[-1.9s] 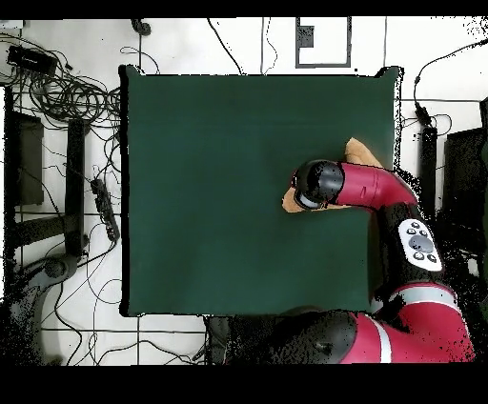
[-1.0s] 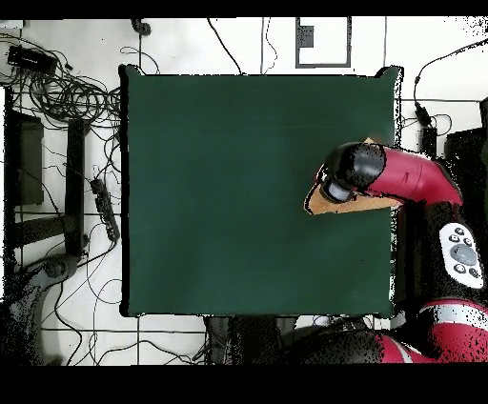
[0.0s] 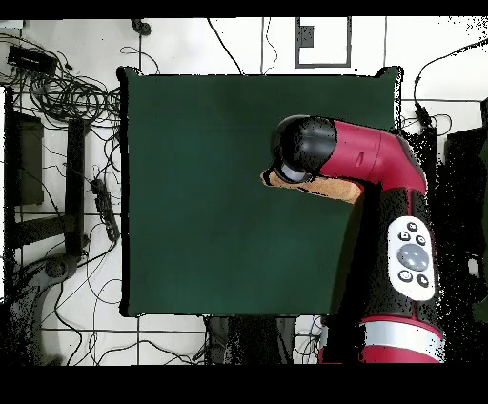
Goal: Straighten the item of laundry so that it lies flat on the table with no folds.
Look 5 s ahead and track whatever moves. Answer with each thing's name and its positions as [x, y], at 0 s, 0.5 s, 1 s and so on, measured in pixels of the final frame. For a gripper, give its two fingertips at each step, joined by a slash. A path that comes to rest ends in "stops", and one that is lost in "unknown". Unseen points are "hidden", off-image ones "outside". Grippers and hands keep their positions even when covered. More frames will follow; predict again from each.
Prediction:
tan towel: [318, 167] [311, 165] [309, 166] [302, 162] [302, 162] [304, 159] [304, 159] [303, 159] [303, 159] [303, 157] [303, 154]
gripper: [305, 162]/[305, 162] [297, 152]/[297, 152] [299, 152]/[305, 157] [305, 158]/[316, 169] [314, 161]/[323, 172] [318, 155]/[327, 166] [317, 157]/[327, 167] [313, 167]/[324, 177] [313, 170]/[324, 179] [313, 165]/[324, 175] [313, 162]/[324, 171]

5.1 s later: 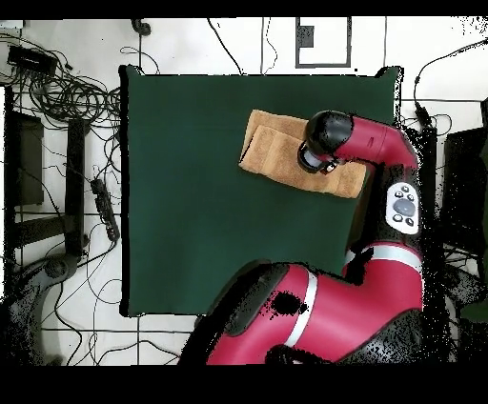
tan towel: [303, 153] [299, 149] [297, 148] [297, 148] [297, 148] [297, 147] [296, 146] [296, 146] [297, 146] [305, 146] [321, 147]
gripper: [313, 161]/[323, 170] [302, 154]/[314, 163] [276, 147]/[288, 156] [274, 139]/[286, 148] [284, 140]/[295, 149] [282, 139]/[293, 147] [285, 140]/[287, 141] [286, 140]/[286, 140] [288, 142]/[288, 142] [324, 150]/[324, 150] [352, 173]/[352, 173]

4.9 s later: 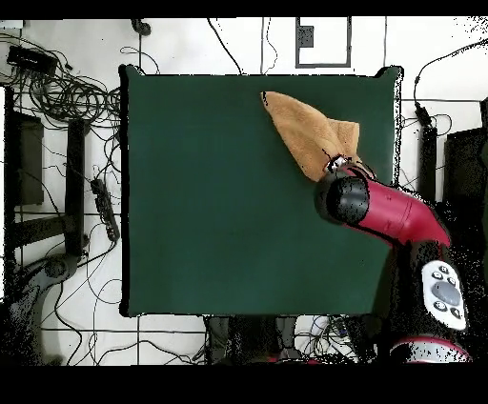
tan towel: [321, 146] [321, 152] [321, 156] [321, 160] [321, 162] [320, 162] [318, 162] [315, 167] stops
gripper: [353, 169]/[353, 169] [336, 183]/[336, 183] [313, 189]/[313, 189] [307, 199]/[307, 199] [303, 206]/[303, 206] [304, 203]/[304, 203] [302, 195]/[302, 195] [298, 190]/[298, 190] [294, 189]/[294, 189] [298, 189]/[298, 189] [310, 190]/[310, 190]

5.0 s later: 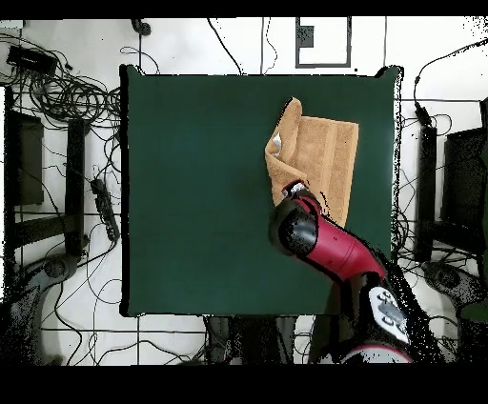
tan towel: [312, 169] [312, 169] [312, 168] [312, 168] [310, 168] [308, 167] [307, 167] [307, 167] [295, 166] [277, 164] [273, 163]
gripper: [310, 190]/[310, 190] [317, 184]/[320, 187] [317, 177]/[326, 187] [316, 178]/[326, 187] [309, 177]/[319, 186] [296, 174]/[307, 183] [296, 173]/[307, 182] [294, 172]/[304, 181] [271, 166]/[282, 175] [251, 162]/[261, 172] [251, 162]/[261, 172]

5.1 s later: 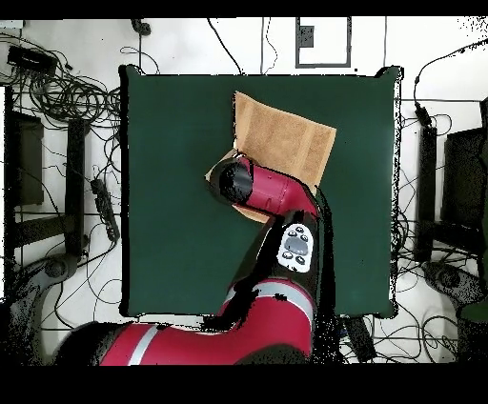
gripper: [253, 162]/[263, 172] [306, 171]/[315, 182] [347, 184]/[355, 195] [346, 183]/[356, 193] [343, 183]/[352, 193] [345, 179]/[355, 189] [347, 177]/[357, 187] [342, 180]/[352, 190] [335, 180]/[345, 189] [334, 178]/[344, 188] [330, 176]/[340, 185]

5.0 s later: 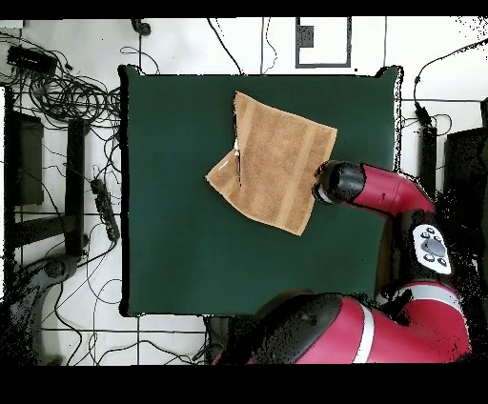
gripper: [329, 175]/[339, 184] [316, 171]/[327, 179] [311, 168]/[321, 176] [313, 168]/[324, 177] [327, 170]/[337, 180] [341, 161]/[352, 172] [341, 155]/[352, 167] [330, 152]/[342, 163] [322, 148]/[333, 158] [309, 145]/[321, 155] [303, 152]/[314, 162]

